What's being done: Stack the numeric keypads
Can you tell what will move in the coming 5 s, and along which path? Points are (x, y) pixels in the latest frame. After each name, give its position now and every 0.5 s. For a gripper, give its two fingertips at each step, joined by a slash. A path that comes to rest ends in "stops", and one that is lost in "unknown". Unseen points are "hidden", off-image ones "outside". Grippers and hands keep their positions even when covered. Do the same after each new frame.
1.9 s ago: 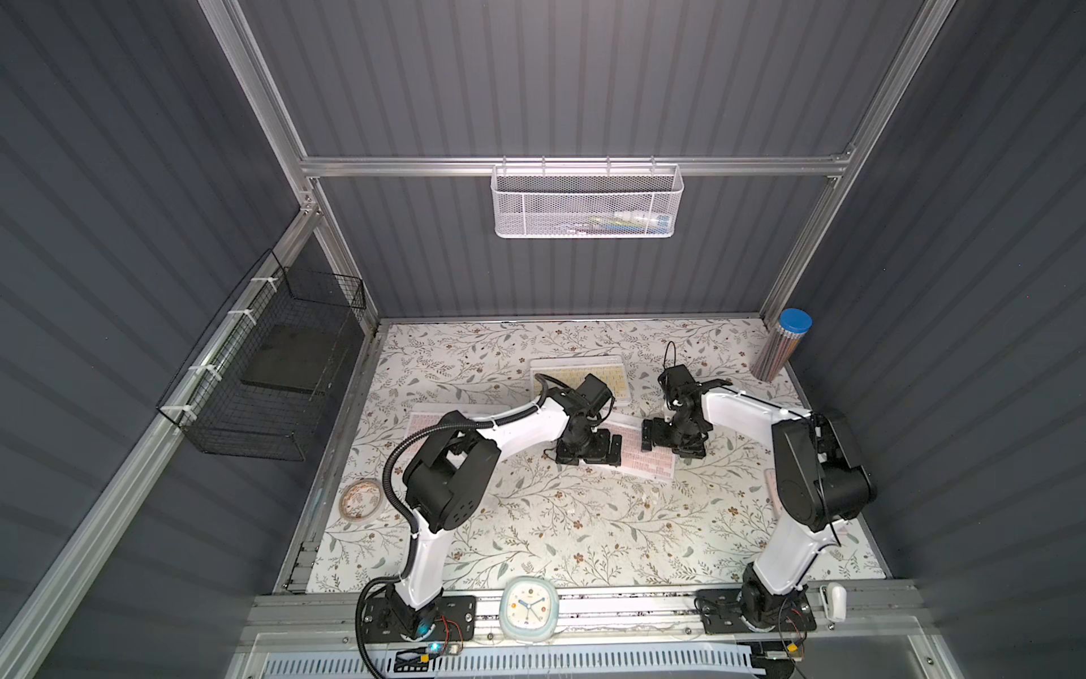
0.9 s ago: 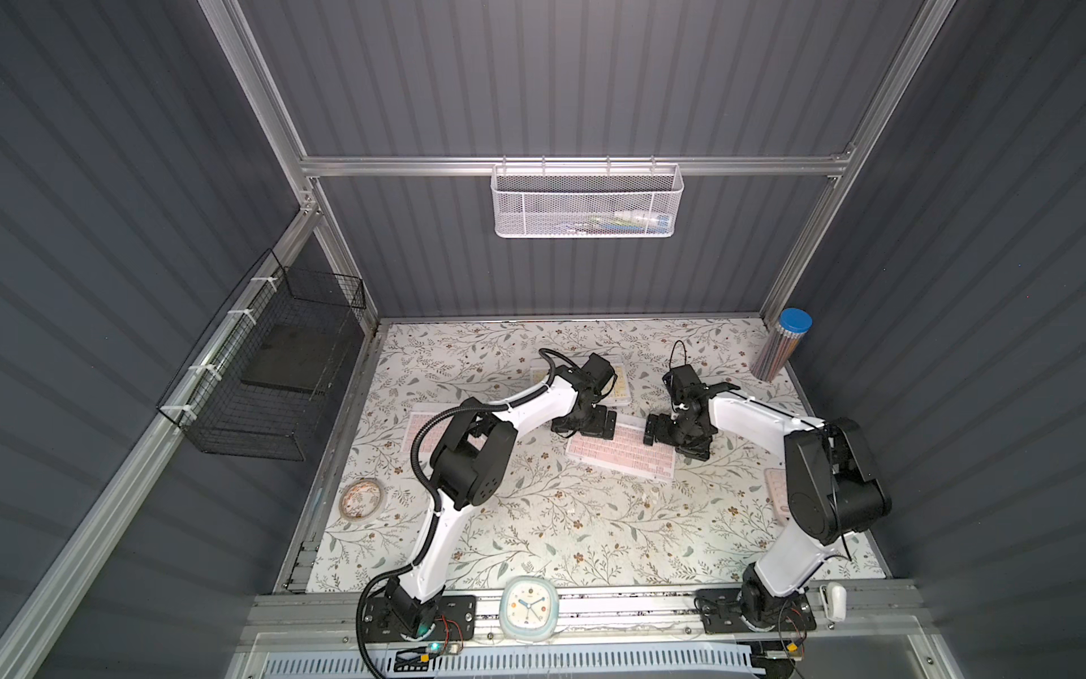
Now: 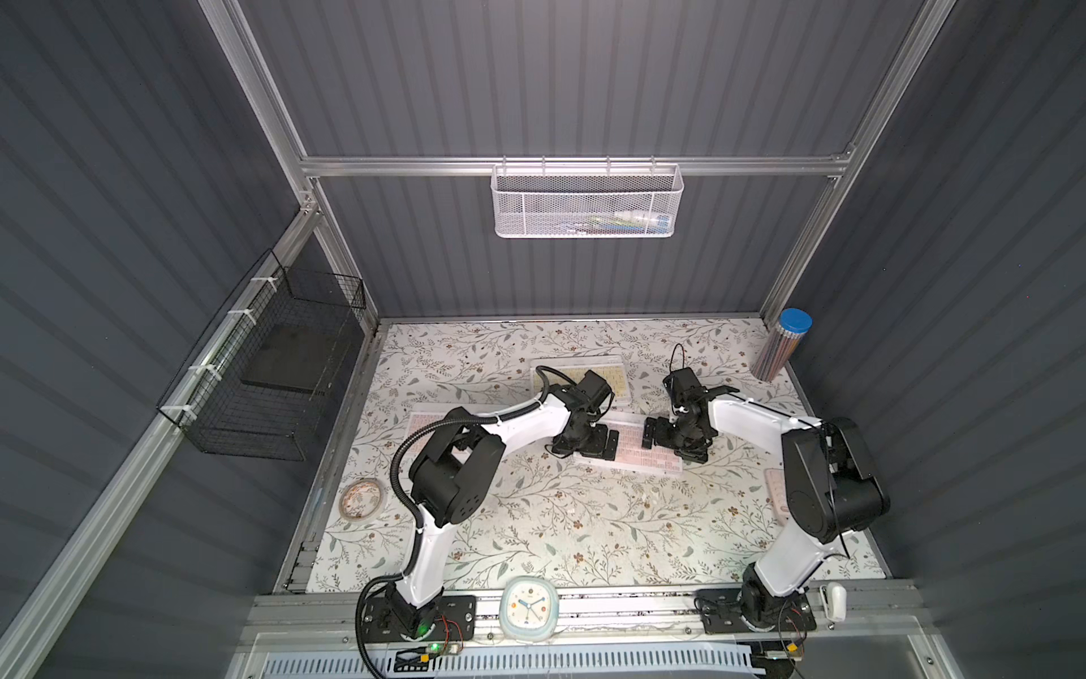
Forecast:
robot's right gripper: (643, 447)/(681, 458) (648, 450)/(688, 460) (657, 440)/(699, 446) (656, 441)/(697, 445) (650, 443)/(691, 448) (648, 444)/(688, 449) (647, 444)/(686, 452) (649, 436)/(679, 454) (648, 419)/(671, 438) (643, 425)/(659, 441) (652, 430)/(662, 440)

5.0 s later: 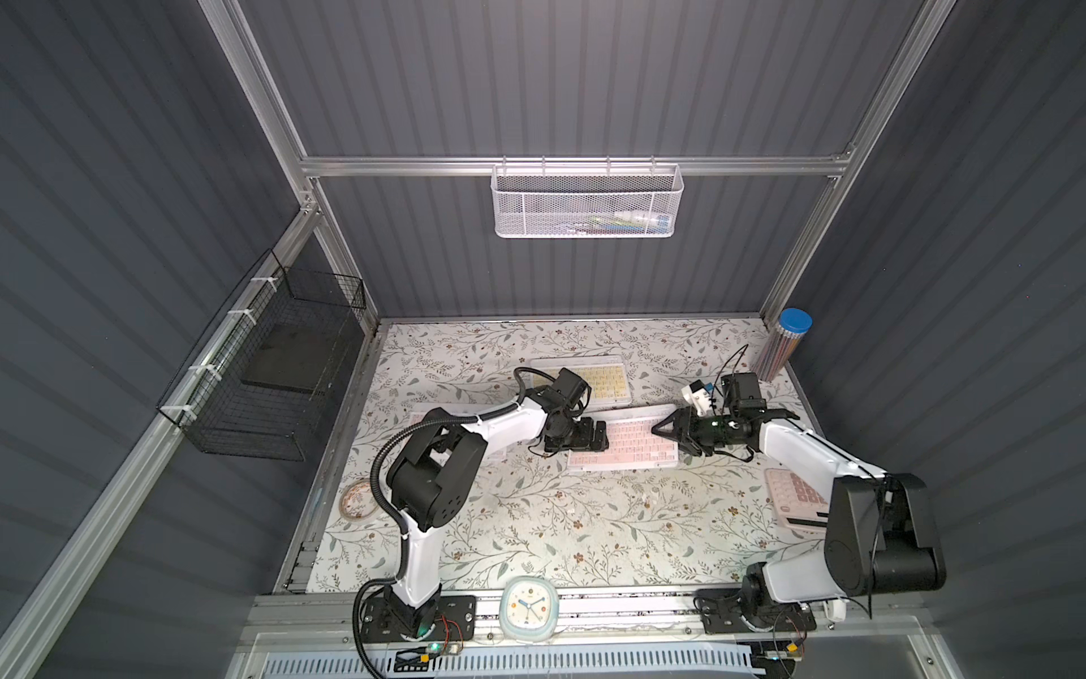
pink and white keyboard: (623, 440) (618, 435) (613, 419) (602, 392) (592, 370) (585, 365) stops
robot's left gripper: (570, 448)/(607, 447) (564, 454)/(601, 451) (552, 435)/(585, 424) (555, 414)/(586, 403) (544, 396)/(579, 387) (540, 392)/(575, 385) (532, 393)/(566, 385) (532, 394)/(566, 385) (536, 393)/(569, 384) (534, 396)/(566, 385) (526, 392)/(559, 381)
robot's right gripper: (652, 430)/(662, 440) (655, 431)/(656, 432) (652, 416)/(652, 417) (640, 389)/(641, 390) (626, 366)/(626, 367) (617, 361)/(618, 362) (608, 362)/(608, 364) (607, 361)/(607, 362) (611, 362)/(611, 363) stops

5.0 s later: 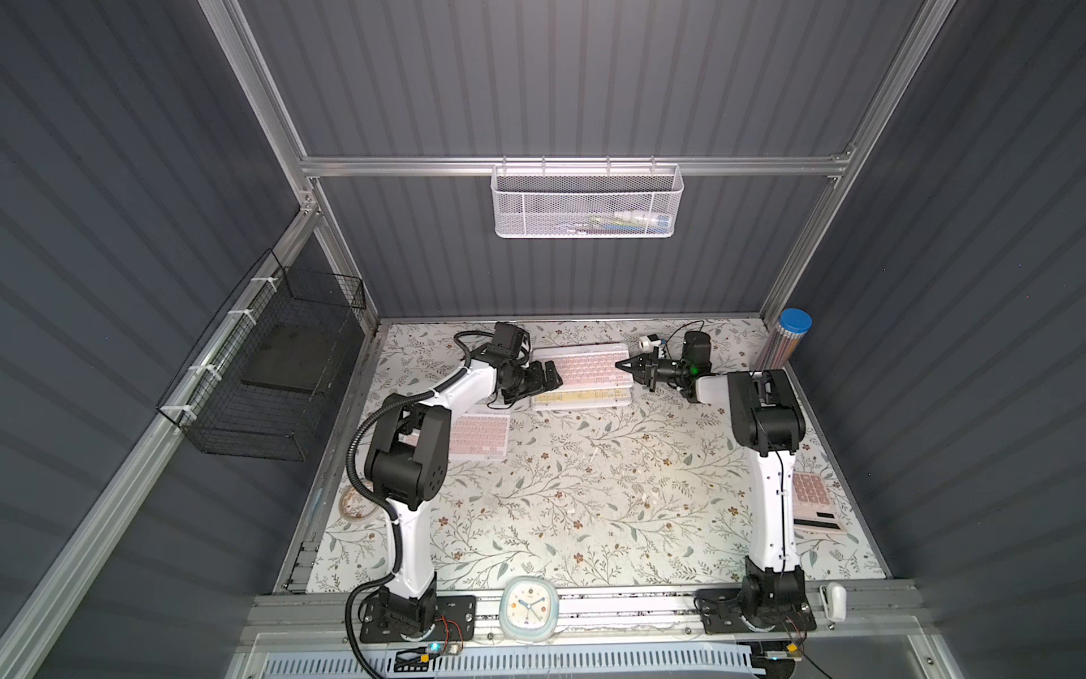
robot's left gripper: (526, 392)/(559, 381) (519, 392)/(552, 381) (519, 392)/(552, 381) (519, 394)/(552, 382) (518, 397)/(552, 386) (509, 394)/(544, 385) (464, 408)/(505, 401) (442, 424)/(484, 417) (417, 440)/(458, 426) (424, 439)/(462, 423) (405, 430)/(441, 411)
robot's right gripper: (615, 366)/(615, 368) (614, 377)/(615, 381) (613, 372)/(618, 383) (612, 371)/(620, 383) (612, 366)/(625, 381) (617, 349)/(642, 366) (624, 381)/(658, 388) (599, 412)/(634, 415) (593, 426)/(628, 429) stops

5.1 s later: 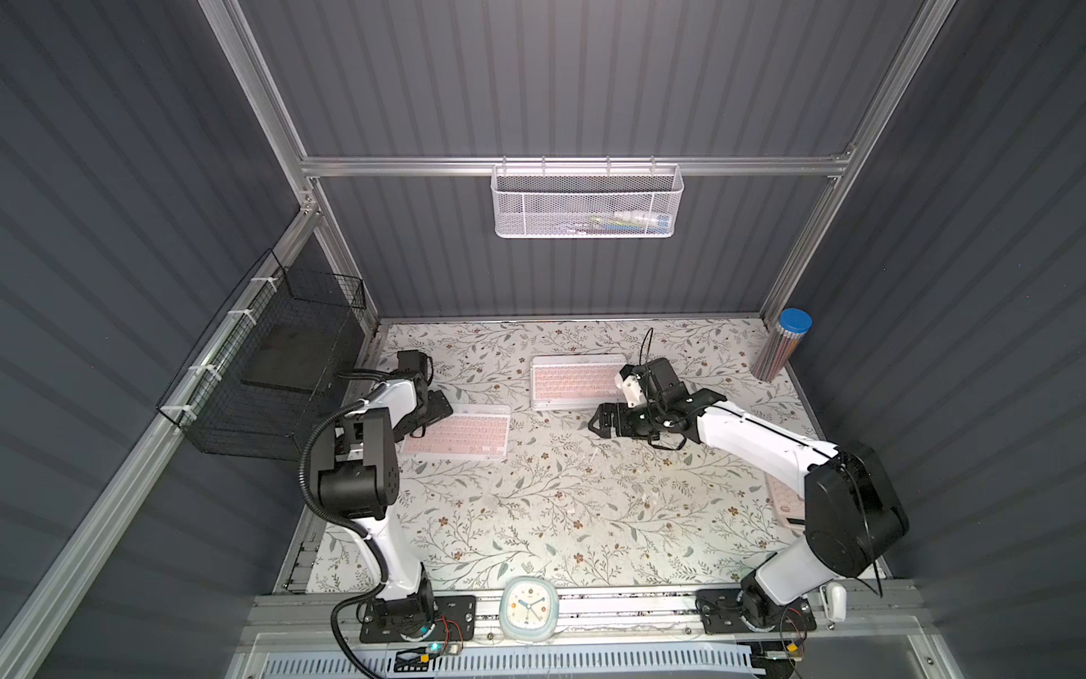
pink and white keyboard: (456, 431) (455, 431) (458, 431) (479, 436) (501, 440) (528, 443) (545, 445) stops
robot's left gripper: (402, 433)/(438, 414) (402, 431)/(437, 411) (409, 423)/(443, 403) (431, 424)/(466, 407) (452, 434)/(487, 418) (488, 447)/(524, 433) (484, 451)/(521, 438) (487, 451)/(527, 441) stops
robot's right gripper: (589, 426)/(623, 429) (585, 428)/(618, 432) (550, 414)/(583, 417) (545, 412)/(578, 416) (549, 417)/(582, 423) (572, 420)/(610, 425) (578, 427)/(617, 429) (572, 426)/(611, 426) (567, 431)/(605, 429) stops

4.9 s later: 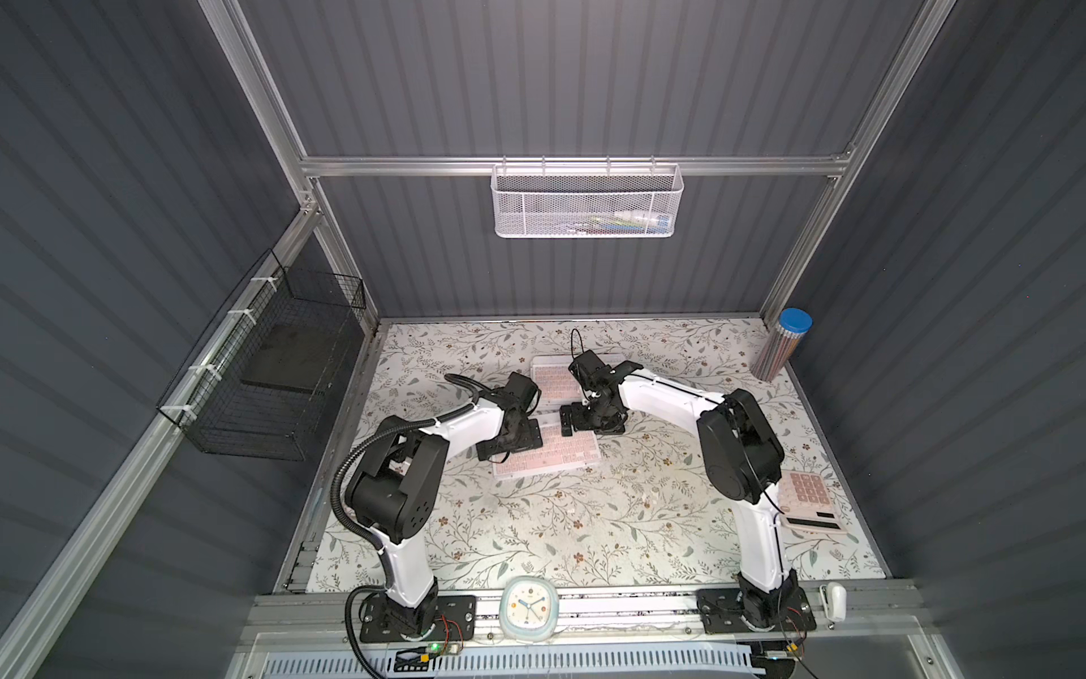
pink and white keyboard: (545, 445) (548, 445) (548, 445) (545, 448) (553, 446) (557, 446) (555, 448) (551, 443) (550, 440) (555, 416) (556, 389)
robot's left gripper: (492, 452)/(531, 443) (494, 450)/(533, 441) (495, 448)/(534, 442) (493, 449)/(533, 445) (502, 449)/(539, 445) (502, 449)/(539, 444) (504, 448)/(540, 442) (502, 449)/(538, 442) (490, 431)/(526, 420) (490, 420)/(524, 405) (510, 393)/(540, 376)
robot's right gripper: (562, 434)/(599, 433) (560, 436)/(597, 435) (560, 436)/(596, 437) (570, 430)/(594, 444) (559, 424)/(575, 440) (570, 430)/(590, 444) (583, 437)/(597, 448) (587, 435)/(592, 439) (586, 428)/(587, 429) (594, 408)/(595, 409) (596, 382)/(597, 383)

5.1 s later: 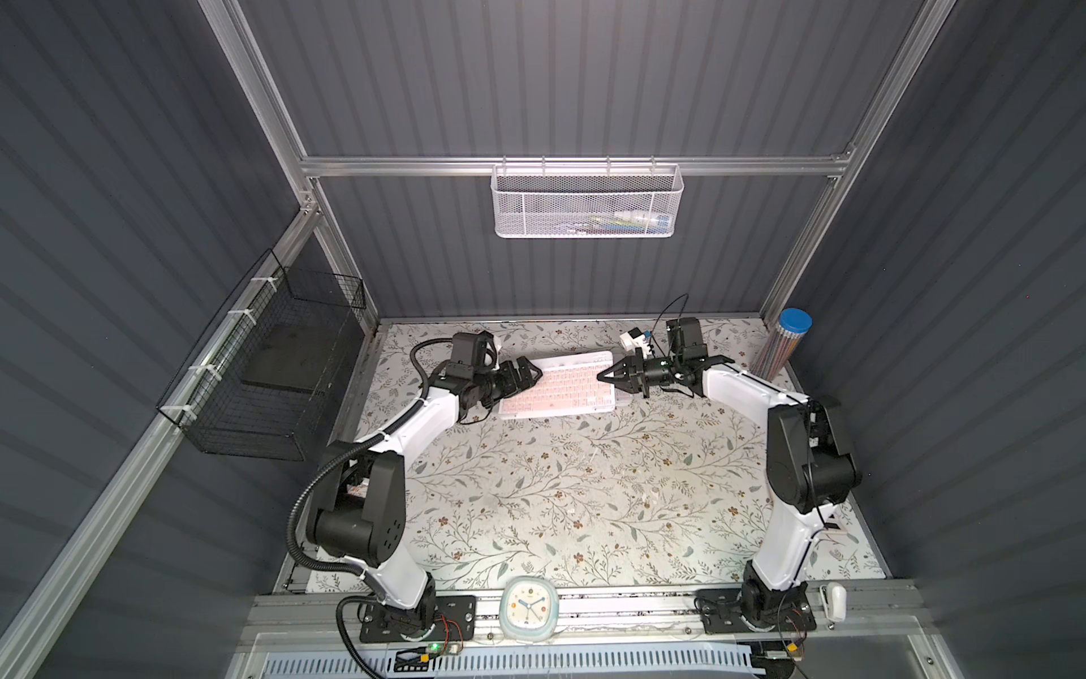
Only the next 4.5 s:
pink and white keyboard: (557, 385) (574, 373) (579, 365) (582, 368) (582, 370) stops
robot's left gripper: (512, 389)/(542, 373) (532, 381)/(563, 368) (536, 373)/(567, 361) (536, 375)/(568, 365) (537, 374)/(570, 364) (536, 375)/(569, 365) (533, 379)/(566, 369) (532, 376)/(565, 366) (530, 379)/(564, 369) (490, 375)/(530, 368)
robot's right gripper: (597, 378)/(598, 379) (612, 366)/(613, 367) (614, 358)/(615, 359) (618, 360)/(618, 361) (618, 361)/(619, 362) (616, 366)/(617, 368) (616, 365)/(621, 376) (617, 364)/(625, 375) (620, 366)/(632, 377) (641, 352)/(668, 367)

